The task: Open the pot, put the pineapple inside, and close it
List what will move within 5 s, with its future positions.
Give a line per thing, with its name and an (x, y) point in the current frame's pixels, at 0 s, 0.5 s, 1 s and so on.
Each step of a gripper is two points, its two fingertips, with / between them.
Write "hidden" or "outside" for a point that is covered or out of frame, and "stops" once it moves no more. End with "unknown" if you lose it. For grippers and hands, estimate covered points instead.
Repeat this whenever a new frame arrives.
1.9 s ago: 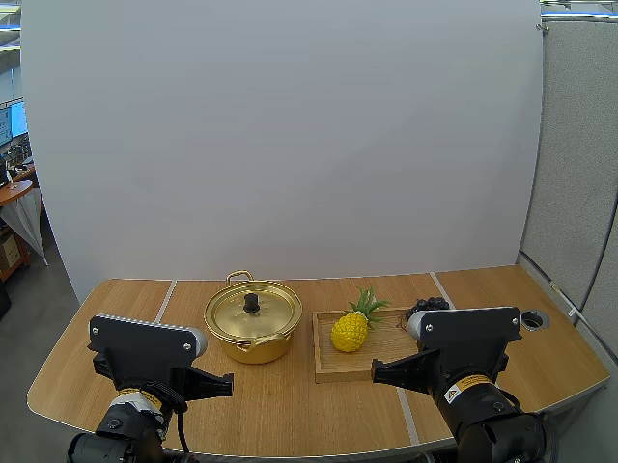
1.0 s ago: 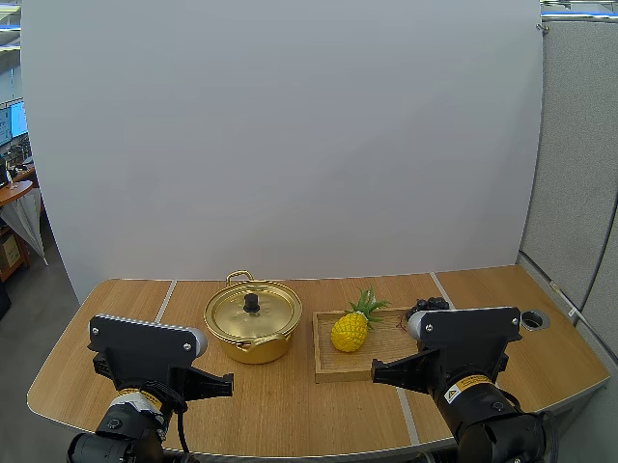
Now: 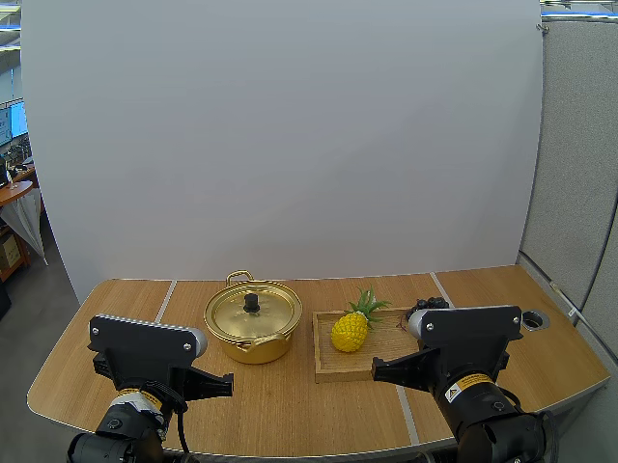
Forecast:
left gripper: (170, 328)/(176, 329) (123, 243)/(130, 244) (104, 167)/(113, 167) (133, 204)/(140, 204) (166, 244)/(173, 244) (159, 268)/(192, 268) (177, 268)/(208, 273) (194, 268)/(224, 278) (216, 287)/(244, 297) (234, 300)/(258, 308) (240, 302)/(261, 308)
right gripper: (426, 319)/(432, 318) (443, 239)/(451, 239) (456, 204)/(464, 204) (439, 245)/(447, 246) (424, 284)/(436, 285) (416, 284)/(445, 286) (411, 284)/(455, 286) (405, 284)/(465, 286) stops

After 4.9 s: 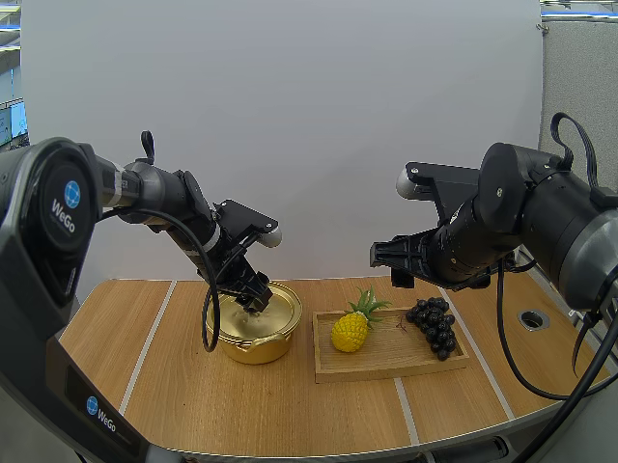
gold pot lid: (253, 310) (253, 310) (253, 310) (253, 303) (248, 250) (229, 125) (210, 0) hidden hidden hidden hidden
left gripper: (239, 302)/(261, 309) (241, 300)/(263, 306) (245, 302)/(259, 306) (247, 296)/(256, 299) (245, 267)/(255, 270) outside outside outside outside outside outside
right gripper: (403, 285)/(469, 287) (403, 285)/(469, 287) (403, 285)/(469, 287) (403, 285)/(469, 287) (403, 285)/(469, 287) (403, 285)/(469, 287) (403, 285)/(469, 287) (377, 265)/(436, 276) (351, 246)/(404, 265) (352, 249)/(407, 262) (332, 290)/(386, 300)

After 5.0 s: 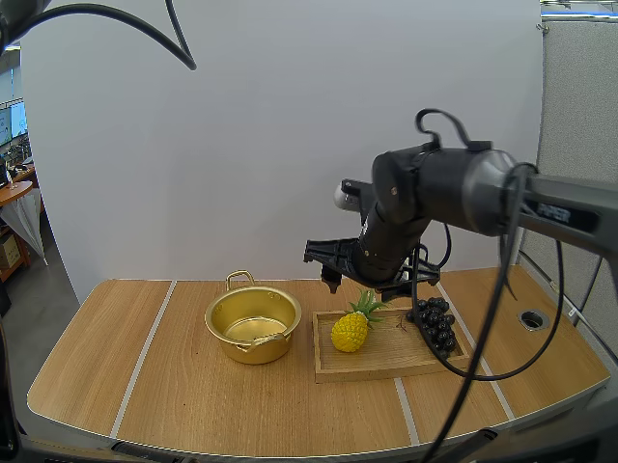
yellow toy pineapple: (354, 325) (354, 325) (354, 325) (354, 325) (353, 324) (347, 319) (341, 313) (280, 278) (247, 302) (255, 315) (258, 326)
right gripper: (332, 290)/(386, 300) (338, 297)/(386, 309) (337, 307)/(381, 320) (336, 318)/(375, 332) (330, 326)/(368, 339) (326, 323)/(362, 333) (322, 321)/(356, 327) (263, 290)/(299, 281) (230, 316)/(267, 302) (239, 328)/(275, 314) (240, 339)/(279, 324)

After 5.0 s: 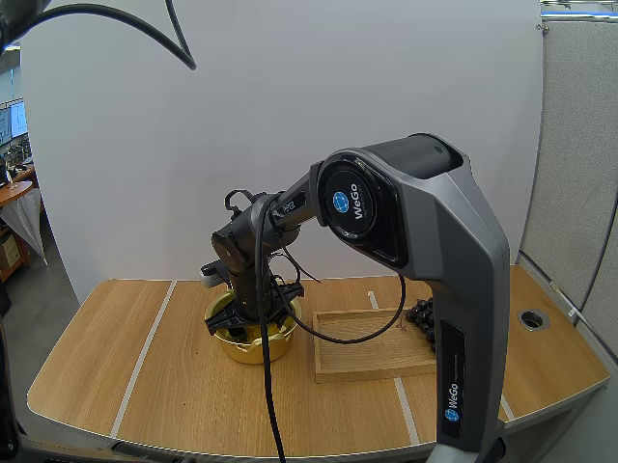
gold pot lid: hidden hidden hidden hidden hidden hidden hidden hidden hidden (210, 0) (226, 63)
right gripper: (240, 339)/(279, 324) (238, 338)/(283, 320) (272, 300)/(326, 285) (307, 263)/(369, 251) (348, 228)/(418, 216) (377, 233)/(389, 182) (393, 254)/(394, 226) (398, 266)/(406, 264) stops

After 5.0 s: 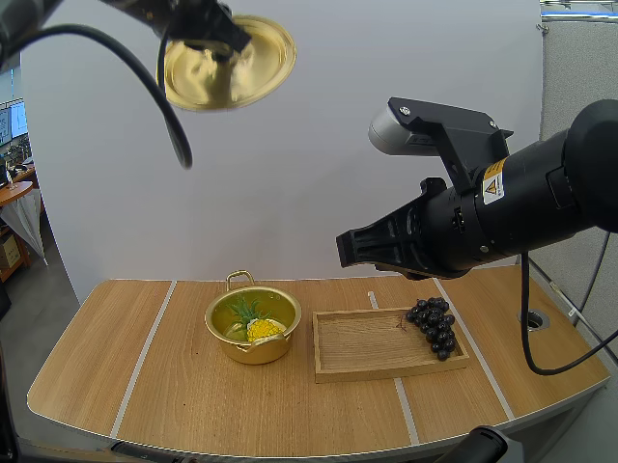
gold pot lid: (226, 63) (233, 190) (237, 262) (242, 284) (247, 305) (250, 310) stops
left gripper: (215, 52)/(228, 57) (224, 180)/(235, 186) (228, 255)/(238, 261) (235, 277)/(245, 283) (241, 299)/(251, 305) (243, 305)/(253, 310) (238, 303)/(266, 318) (232, 226)/(266, 236) (209, 142)/(261, 135) (170, 77)/(238, 52) (164, 41)/(207, 23)
right gripper: (400, 265)/(407, 264) (400, 265)/(407, 264) (400, 265)/(407, 264) (400, 265)/(407, 264) (400, 265)/(407, 264) (400, 265)/(407, 264) (400, 265)/(407, 264) (400, 265)/(407, 264) (400, 265)/(407, 264) (360, 271)/(366, 267) (355, 267)/(360, 261)

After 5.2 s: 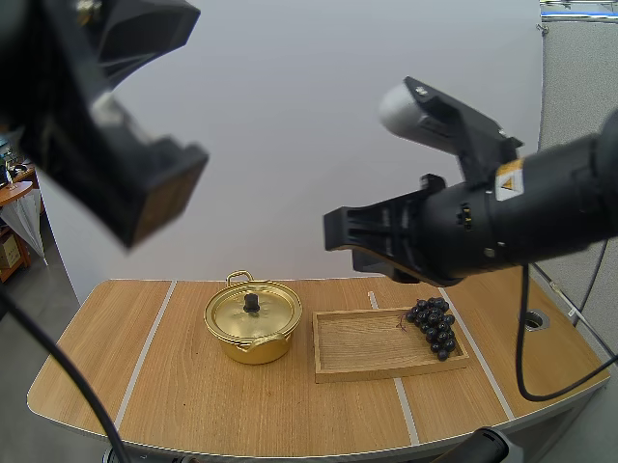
left gripper: (164, 29)/(194, 15) (146, 54)/(162, 62) (130, 114)/(143, 118) (123, 176)/(133, 177) (151, 244)/(160, 245) (168, 296)/(175, 297) (168, 322)/(175, 322) (171, 328)/(178, 328) stops
right gripper: (357, 264)/(363, 258) (448, 204)/(456, 198) (462, 166)/(470, 161) (466, 155)/(475, 151) (431, 252)/(439, 250) (410, 323)/(417, 321) (410, 351)/(416, 349) stops

